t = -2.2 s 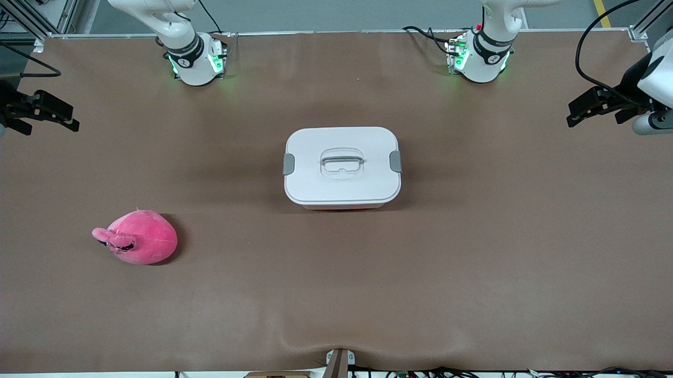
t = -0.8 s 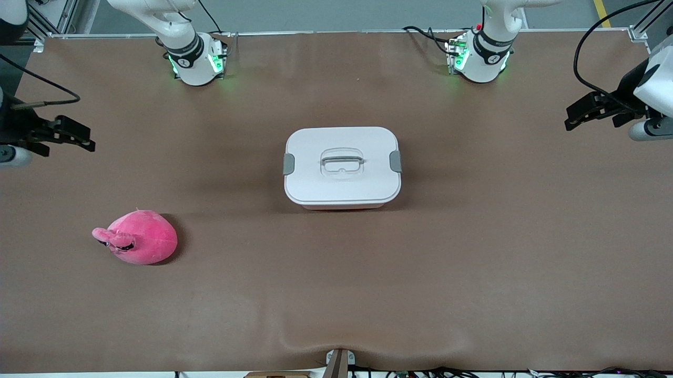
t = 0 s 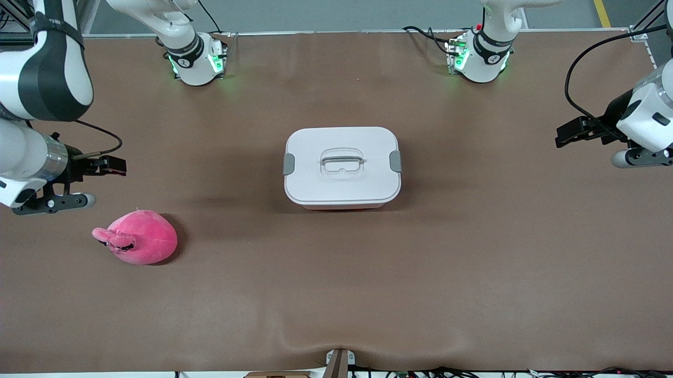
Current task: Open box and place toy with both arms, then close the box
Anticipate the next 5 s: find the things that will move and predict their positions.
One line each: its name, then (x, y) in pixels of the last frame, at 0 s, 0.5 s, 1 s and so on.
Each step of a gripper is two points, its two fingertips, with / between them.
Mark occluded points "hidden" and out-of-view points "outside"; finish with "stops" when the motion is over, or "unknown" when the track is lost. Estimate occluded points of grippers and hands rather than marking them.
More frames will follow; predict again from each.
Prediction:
pink plush toy: (139, 237) (139, 237) (139, 237) (139, 237) (139, 237) (139, 237) (139, 237) (139, 238) (139, 243) (133, 250) (123, 253)
robot's left gripper: (559, 144)/(601, 141) (555, 154)/(597, 151) (538, 165)/(577, 156) (513, 169)/(548, 154) (492, 170)/(522, 148) (475, 173)/(501, 147) (457, 175)/(479, 147) (441, 178)/(455, 146) (420, 179)/(431, 146) (398, 176)/(407, 143) (386, 173)/(393, 141)
robot's right gripper: (82, 176)/(122, 171) (74, 209)/(111, 206) (95, 235)/(130, 224) (103, 241)/(136, 226) (108, 244)/(139, 227) (113, 245)/(139, 229) (123, 241)/(132, 236) (125, 240)/(130, 237) (122, 244)/(127, 241) (114, 250)/(118, 246) (101, 251)/(105, 247)

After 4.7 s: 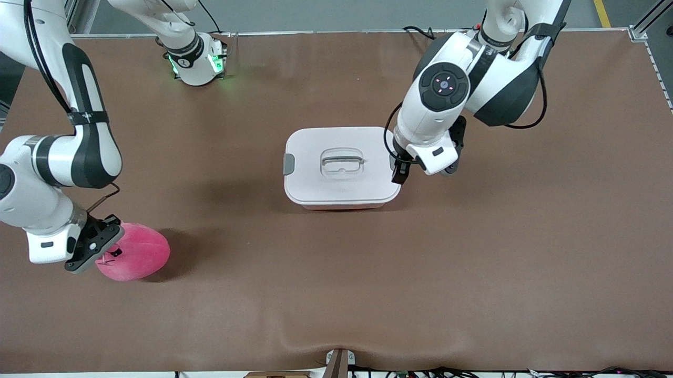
pink plush toy: (130, 252) (120, 254) (110, 255) (107, 256) (107, 258) (114, 259) (134, 252) (167, 236) (200, 220) (220, 207) (237, 194)
white box lid with grey handle: (342, 165) (342, 165) (342, 165) (342, 165) (342, 165) (342, 165) (342, 164) (343, 163) (344, 161) (354, 164) (371, 167)
robot's left gripper: (396, 176)/(404, 143) (380, 173)/(386, 141) (364, 171)/(369, 141) (357, 175)/(358, 145) (346, 175)/(346, 146) (341, 171)/(340, 143) (343, 169)/(342, 151) (343, 161)/(343, 159) (344, 157)/(344, 155) (354, 159)/(354, 157) (370, 164)/(370, 161)
robot's right gripper: (110, 251)/(114, 247) (97, 252)/(101, 247) (88, 251)/(91, 246) (88, 251)/(90, 246) (94, 252)/(94, 247) (101, 252)/(100, 247) (119, 243)/(117, 239) (160, 220)/(157, 217) (186, 207)/(182, 204) (213, 189)/(209, 187) (232, 178)/(228, 176)

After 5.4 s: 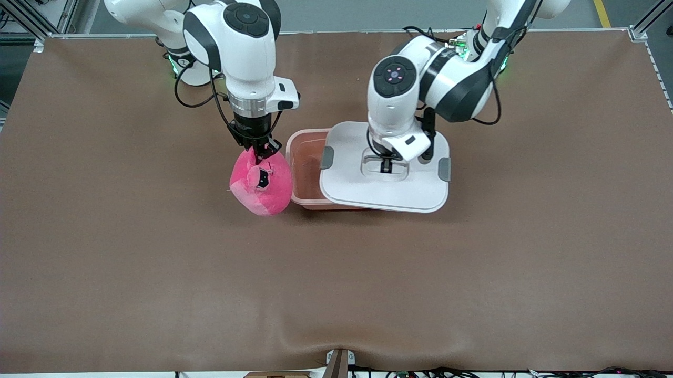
pink plush toy: (261, 183) (271, 170) (281, 160) (290, 159) (298, 159) (319, 165) (340, 171) stops
white box lid with grey handle: (385, 167) (416, 166) (445, 166) (463, 169) (481, 172) (482, 172) (482, 172) (481, 172) (469, 169) (444, 164) (426, 164)
robot's left gripper: (387, 163)/(387, 161) (420, 162)/(421, 160) (451, 164)/(452, 162) (482, 170)/(483, 168) (489, 171)/(490, 169) (489, 170)/(490, 168) (489, 170)/(490, 168) (488, 170)/(489, 168) (477, 167)/(478, 165) (450, 162)/(451, 160) (429, 162)/(430, 160)
robot's right gripper: (257, 162)/(253, 160) (266, 153)/(262, 151) (286, 139)/(282, 136) (307, 138)/(303, 135) (326, 145)/(303, 131) (321, 147)/(296, 127) (267, 181)/(251, 153) (215, 205)/(211, 172) (182, 208)/(189, 174) (122, 211)/(140, 179) (75, 203)/(104, 175)

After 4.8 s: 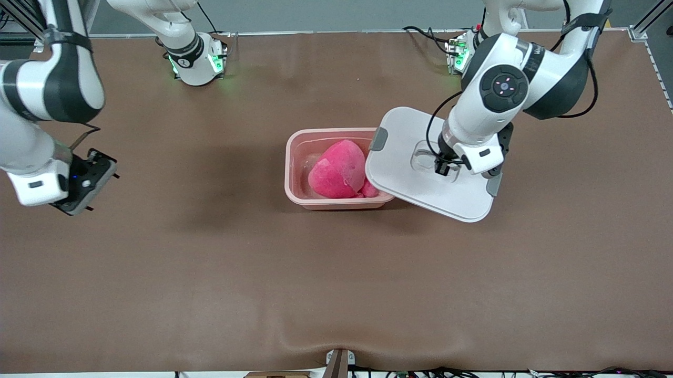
white box lid with grey handle: (433, 164) (415, 165) (397, 167) (382, 166) (368, 165) (357, 164) (350, 164) (346, 164) stops
robot's left gripper: (439, 162)/(440, 160) (414, 162)/(415, 160) (398, 164)/(398, 161) (385, 165)/(385, 163) (368, 162)/(368, 160) (360, 161)/(360, 159) (350, 159)/(350, 157) (346, 158)/(345, 156) stops
robot's right gripper: (90, 207)/(114, 177) (77, 188)/(110, 165) (82, 169)/(120, 157) (58, 153)/(101, 148) (45, 140)/(85, 135) (46, 131)/(84, 129) (35, 128)/(76, 127) (36, 135)/(77, 134) stops

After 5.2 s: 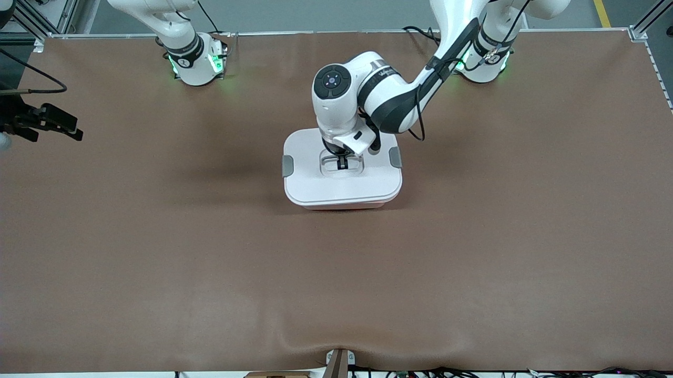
robot's left gripper: (342, 161)/(342, 159) (342, 163)/(342, 161) (341, 162)/(341, 160) (342, 161)/(342, 159) (342, 168)/(341, 155) (344, 174)/(343, 145) (374, 183)/(377, 152) (394, 197)/(407, 166) (432, 218)/(448, 187) (471, 228)/(493, 200) (520, 238)/(545, 213)

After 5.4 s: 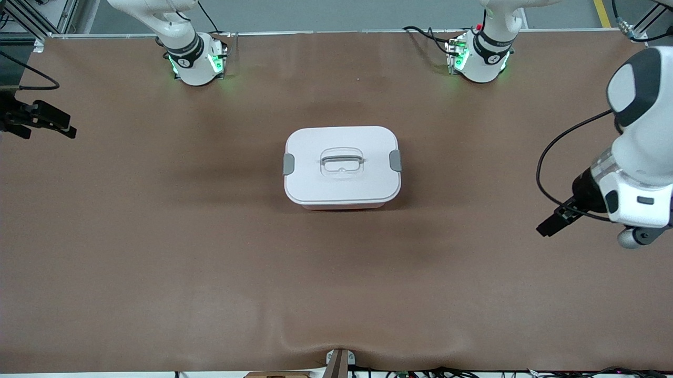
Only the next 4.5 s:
robot's left gripper: (543, 232)/(571, 209) (545, 174)/(582, 155) (559, 134)/(602, 125) (579, 84)/(623, 79) (562, 110)/(605, 106) (552, 116)/(598, 113) (560, 120)/(606, 117) (561, 120)/(607, 118) (561, 120)/(608, 118) (592, 123)/(638, 120)

